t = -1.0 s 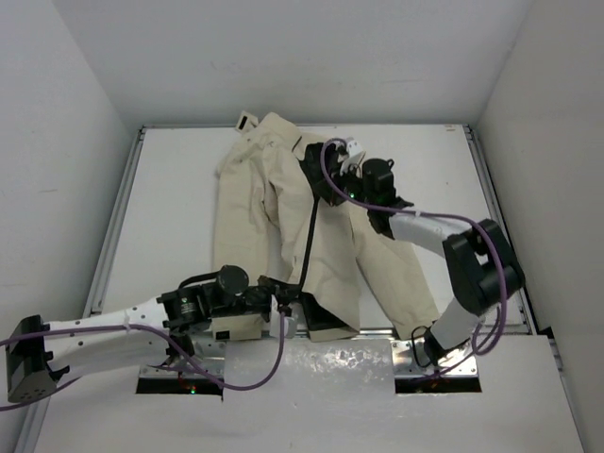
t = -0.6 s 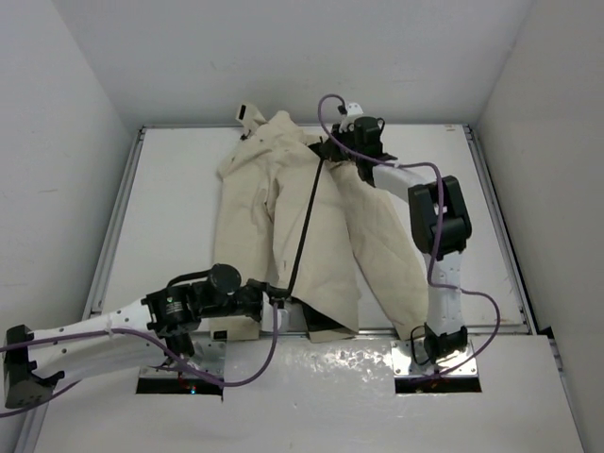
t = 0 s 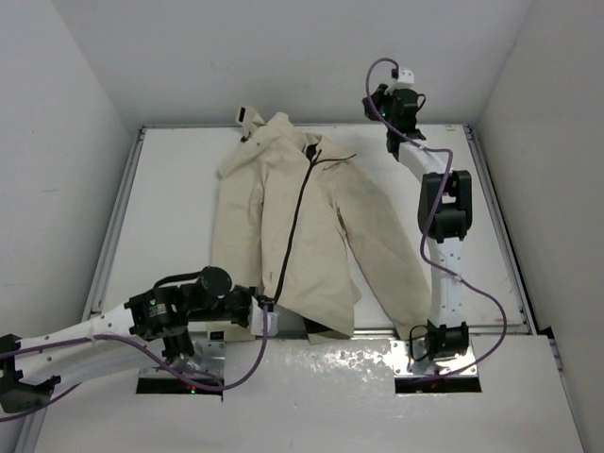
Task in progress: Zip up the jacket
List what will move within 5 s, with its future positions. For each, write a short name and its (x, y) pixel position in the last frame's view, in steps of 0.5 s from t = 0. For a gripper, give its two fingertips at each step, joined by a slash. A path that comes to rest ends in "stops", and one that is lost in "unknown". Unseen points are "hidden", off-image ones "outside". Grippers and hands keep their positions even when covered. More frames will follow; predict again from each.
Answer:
beige jacket with black zipper: (307, 230) (307, 230) (307, 230) (304, 231) (300, 237) (299, 241) (299, 242) (299, 242) (298, 241) (297, 240) (306, 206)
robot's left gripper: (275, 302)/(275, 304) (255, 263)/(261, 302) (262, 218)/(287, 238) (284, 250)/(288, 252) (271, 249)/(271, 256) (267, 211)/(279, 232) (264, 238)/(273, 249) (273, 249)/(274, 250) (268, 244)/(269, 246) (264, 240)/(264, 242) (265, 175)/(266, 177)
robot's right gripper: (363, 100)/(366, 101) (329, 141)/(349, 142) (337, 148)/(358, 151) (344, 167)/(344, 167) (365, 181)/(384, 183) (342, 168)/(351, 168) (333, 197)/(342, 200) (329, 196)/(331, 197) (338, 169)/(338, 169) (369, 137)/(370, 137) (396, 119)/(396, 119)

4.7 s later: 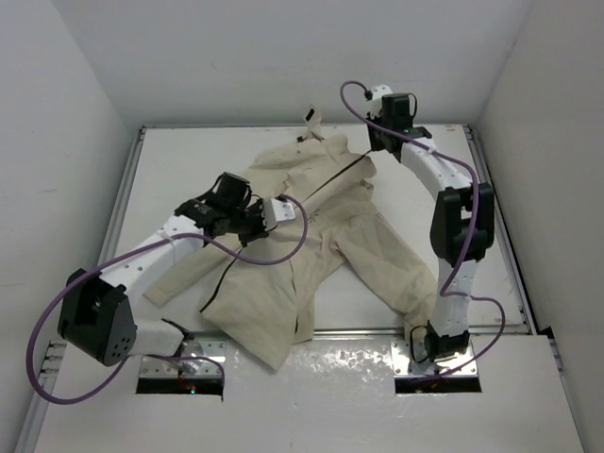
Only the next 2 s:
beige jacket with black zipper: (297, 239) (313, 177) (325, 176) stops
robot's left gripper: (266, 234)/(267, 236) (265, 106)/(267, 108) (220, 108)/(250, 130) (158, 223)/(191, 227) (161, 235)/(193, 238)
robot's right gripper: (377, 139)/(377, 139) (420, 60)/(421, 60) (427, 100)/(463, 102) (435, 233)/(467, 246) (434, 249)/(464, 266)

